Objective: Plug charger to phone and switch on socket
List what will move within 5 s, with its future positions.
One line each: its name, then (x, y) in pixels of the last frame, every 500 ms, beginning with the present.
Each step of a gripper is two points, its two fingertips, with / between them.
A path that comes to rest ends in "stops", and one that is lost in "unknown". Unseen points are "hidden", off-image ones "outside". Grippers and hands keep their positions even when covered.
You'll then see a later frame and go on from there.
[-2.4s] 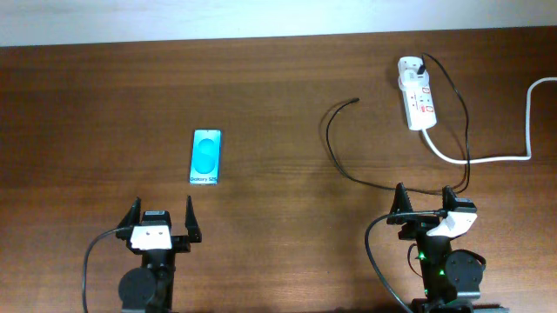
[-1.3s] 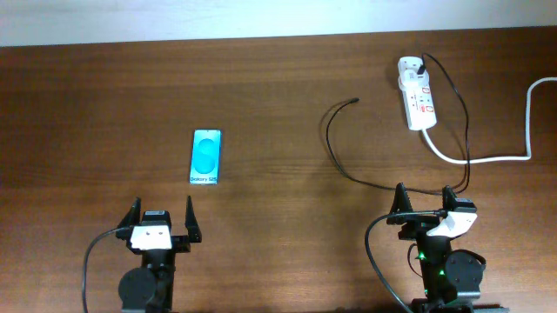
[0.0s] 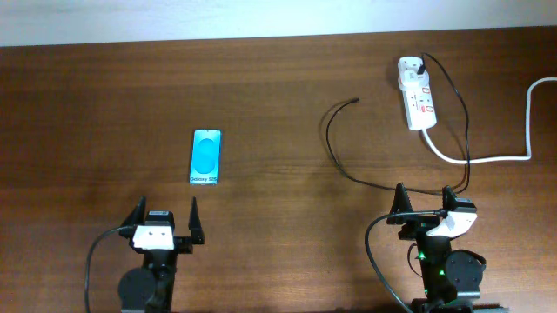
robot's left gripper: (145, 198)/(192, 198) (132, 185)/(185, 188) (130, 138)/(186, 144) (164, 122)/(209, 125) (171, 131)/(213, 132) (178, 139)/(217, 139) (184, 144)/(221, 144) (186, 150)/(222, 150) (185, 155)/(221, 154) (187, 158)/(224, 161) (187, 159)/(224, 158)

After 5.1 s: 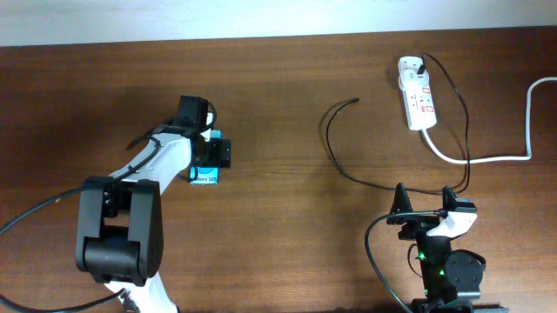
blue Galaxy phone: (205, 156) (205, 156) (205, 156) (207, 157) (207, 157) (207, 159) (207, 158) (206, 146) (207, 144) (215, 148) (219, 150)
robot's left gripper: (187, 158)/(224, 158) (188, 158)/(225, 158) (189, 158)/(226, 158) (193, 157)/(223, 158) (195, 157)/(221, 158) (195, 158)/(221, 158) (195, 158)/(222, 159) (195, 143)/(223, 143) (184, 142)/(215, 143) (204, 151)/(234, 149) (206, 156)/(235, 144)

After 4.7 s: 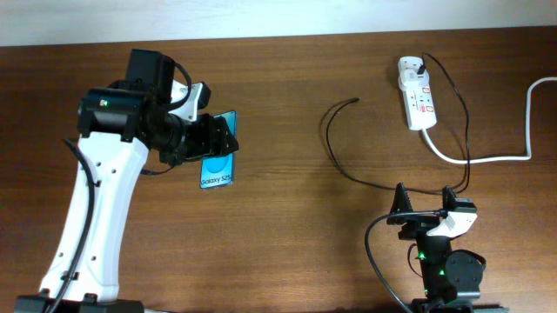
blue Galaxy phone: (218, 150) (220, 149) (218, 142) (215, 136) stops
robot's left gripper: (206, 153)/(235, 147) (207, 157)/(235, 141) (208, 149)/(234, 131) (203, 146)/(227, 124) (203, 145)/(226, 120) stops
robot's right gripper: (401, 185)/(443, 189) (401, 185)/(443, 189) (363, 204)/(395, 190) (341, 247)/(344, 234) (349, 235)/(351, 219) (353, 198)/(360, 200) (277, 177)/(297, 165) (233, 161)/(256, 154) (223, 141)/(243, 139) (223, 140)/(240, 140) (219, 143)/(236, 143)

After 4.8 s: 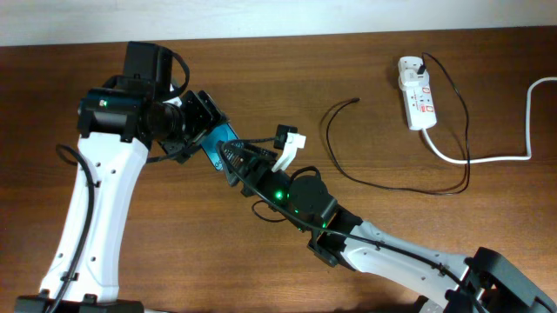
blue Galaxy phone: (214, 134) (214, 134) (214, 134) (214, 134) (214, 134) (213, 135) (215, 133) (254, 152) (280, 162) (256, 140) (235, 135)
robot's left gripper: (201, 144)/(224, 119) (201, 144)/(224, 119) (201, 144)/(224, 119) (201, 144)/(224, 119) (199, 144)/(222, 119) (199, 145)/(222, 120) (195, 148)/(227, 114) (149, 151)/(194, 124) (150, 159)/(194, 130) (174, 173)/(197, 125) (221, 160)/(240, 125)
robot's right gripper: (218, 144)/(235, 144) (218, 139)/(232, 139) (216, 139)/(228, 140) (213, 137)/(224, 138) (216, 137)/(216, 137) (215, 138)/(215, 138) (217, 139)/(217, 140) (259, 142)/(260, 143) (303, 173)/(303, 174) (248, 145)/(248, 145) (245, 136)/(245, 136)

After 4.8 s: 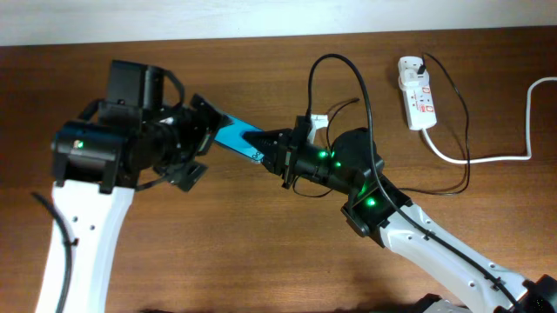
blue Galaxy phone: (235, 136) (234, 133) (234, 128) (233, 125) (228, 121) (220, 114) (212, 112) (223, 126) (249, 148) (260, 155) (259, 158)
robot's left gripper: (206, 166)/(231, 121) (224, 154)/(237, 125) (232, 138)/(236, 123) (235, 129)/(236, 123) (231, 128)/(231, 128) (215, 113)/(215, 113) (212, 113)/(212, 113) (227, 126)/(227, 126) (251, 147)/(252, 147) (260, 151)/(260, 151) (258, 158)/(259, 158)
robot's right gripper: (245, 136)/(245, 137) (244, 134)/(244, 135) (244, 132)/(244, 132) (247, 126)/(247, 128) (246, 123)/(243, 138) (259, 122)/(259, 157) (302, 140)/(326, 163) (338, 128)/(360, 152) (337, 137)/(361, 162) (342, 161)/(369, 188) (325, 171)/(346, 198)

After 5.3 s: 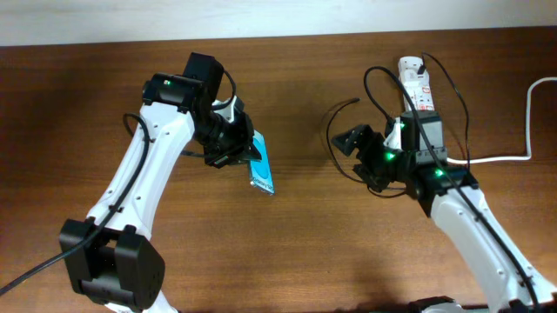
blue Galaxy phone: (259, 160) (259, 163) (259, 163) (259, 163) (259, 163) (259, 164) (255, 164) (252, 149) (253, 122) (257, 93) (262, 69)
black charger cable: (409, 190) (409, 190) (409, 190) (409, 190) (409, 190) (409, 190) (420, 196) (422, 207) (415, 213) (407, 208) (393, 201)
robot's left gripper: (258, 158)/(259, 158) (258, 161)/(258, 161) (257, 161)/(257, 161) (257, 161)/(257, 161) (257, 161)/(257, 161) (257, 162)/(257, 162) (257, 162)/(257, 162) (240, 145)/(241, 145) (258, 128)/(258, 128) (260, 98)/(260, 98) (266, 65)/(267, 65)
robot's right gripper: (336, 140)/(355, 166) (359, 97)/(384, 124) (355, 90)/(367, 112) (348, 93)/(353, 109) (350, 93)/(353, 103) (345, 100)/(346, 100) (361, 87)/(361, 88) (361, 170)/(361, 170) (322, 217)/(322, 217) (306, 179)/(306, 179) (277, 163)/(277, 162)

